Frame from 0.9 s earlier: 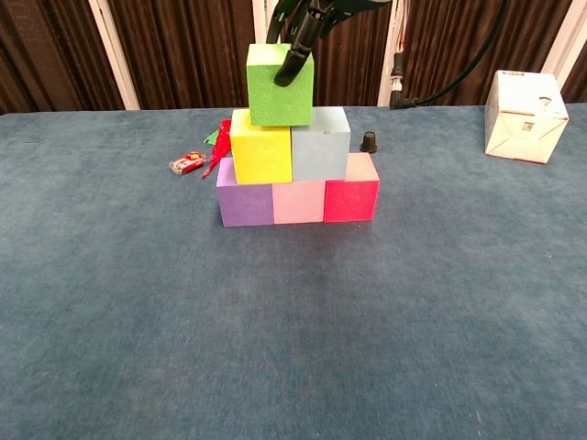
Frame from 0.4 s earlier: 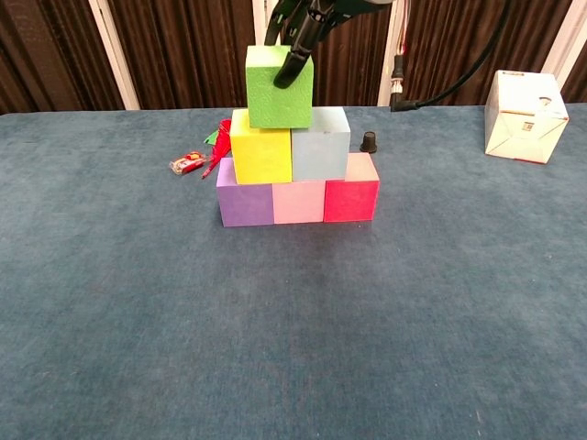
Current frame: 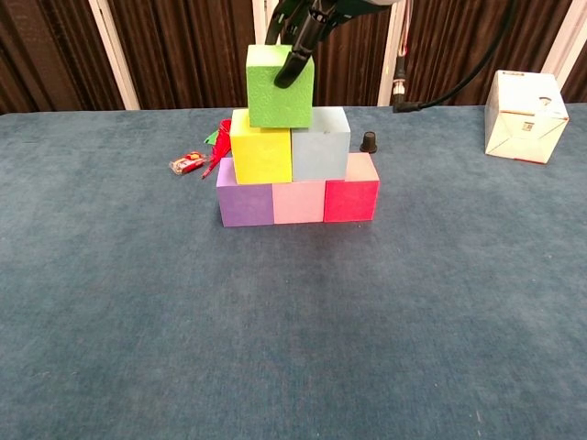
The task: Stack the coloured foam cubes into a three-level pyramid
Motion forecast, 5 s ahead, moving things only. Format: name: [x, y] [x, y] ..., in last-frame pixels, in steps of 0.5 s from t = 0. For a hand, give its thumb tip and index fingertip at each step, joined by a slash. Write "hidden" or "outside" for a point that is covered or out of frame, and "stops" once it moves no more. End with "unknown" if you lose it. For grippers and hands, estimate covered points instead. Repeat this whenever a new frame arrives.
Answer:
black five-fingered robot hand: [281, 82]/[270, 53] [280, 86]/[269, 56] [282, 86]/[271, 56] [283, 85]/[272, 56] [285, 88]/[272, 57] [284, 86]/[272, 56] [282, 82]/[271, 51] [285, 84]/[274, 53] [288, 86]/[277, 55] [290, 89]/[278, 58] [293, 92]/[277, 55]

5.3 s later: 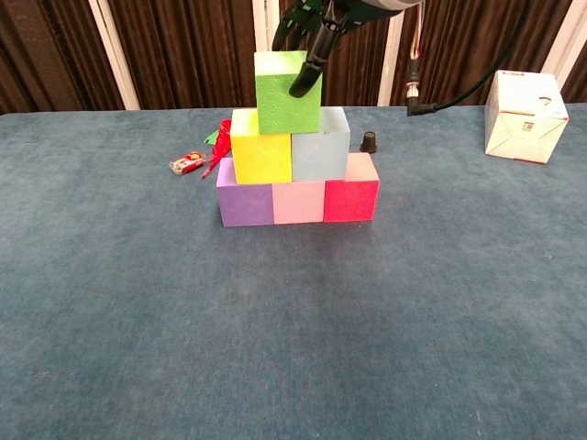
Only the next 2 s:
black five-fingered robot hand: [296, 93]/[275, 50] [379, 44]/[358, 19] [428, 15]/[408, 0] outside outside

